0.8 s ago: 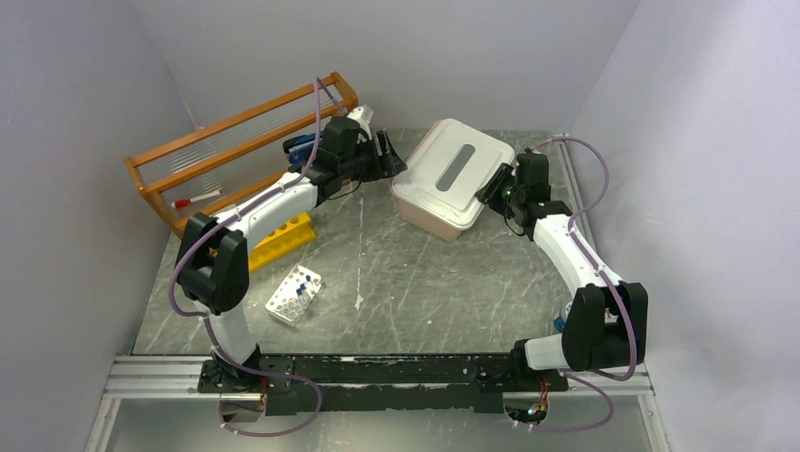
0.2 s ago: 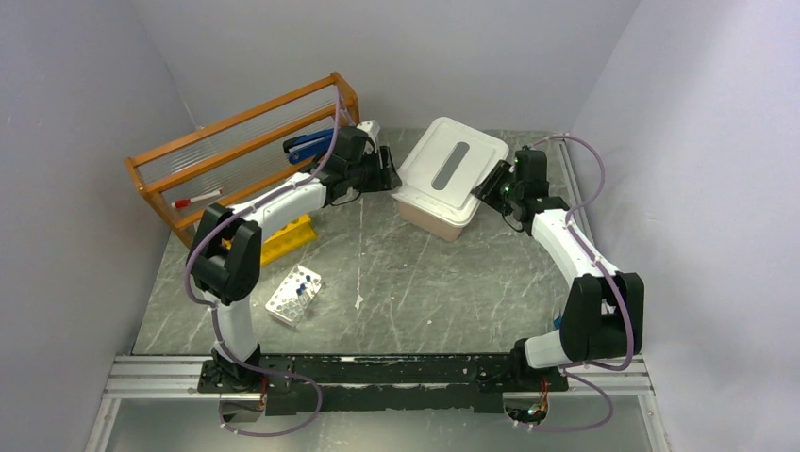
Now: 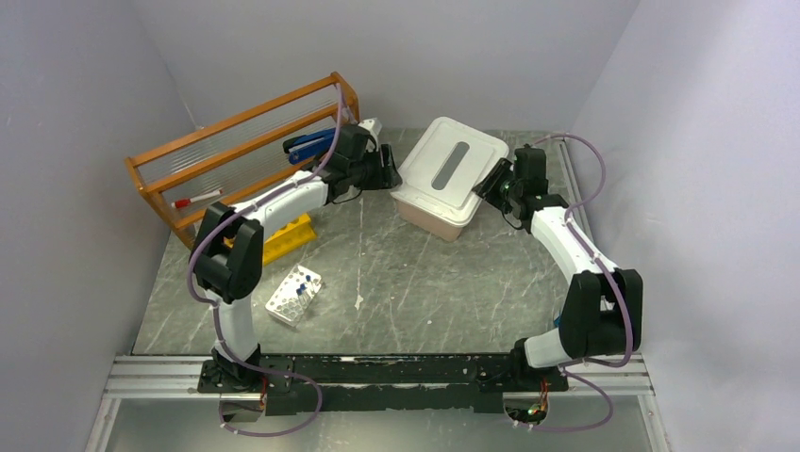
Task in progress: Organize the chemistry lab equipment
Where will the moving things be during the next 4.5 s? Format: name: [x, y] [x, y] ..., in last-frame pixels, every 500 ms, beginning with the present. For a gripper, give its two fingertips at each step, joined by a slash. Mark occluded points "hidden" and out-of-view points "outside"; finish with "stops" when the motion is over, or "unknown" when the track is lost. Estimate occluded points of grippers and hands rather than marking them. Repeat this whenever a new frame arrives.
robot's left gripper: [383, 182]/[402, 182] [389, 177]/[408, 177] [396, 174]/[409, 175] [400, 188]/[410, 189] [395, 167]/[415, 170] [385, 165]/[408, 169] [383, 164]/[406, 168] [387, 171]/[408, 175] [383, 170]/[406, 175] [313, 178]/[347, 186]
robot's right gripper: [475, 190]/[487, 197] [483, 183]/[490, 189] [488, 174]/[494, 180] [489, 182]/[495, 187] [479, 158]/[499, 167] [462, 142]/[483, 148] [466, 140]/[487, 147] [463, 144]/[484, 150] [467, 144]/[492, 151] [488, 171]/[524, 186]

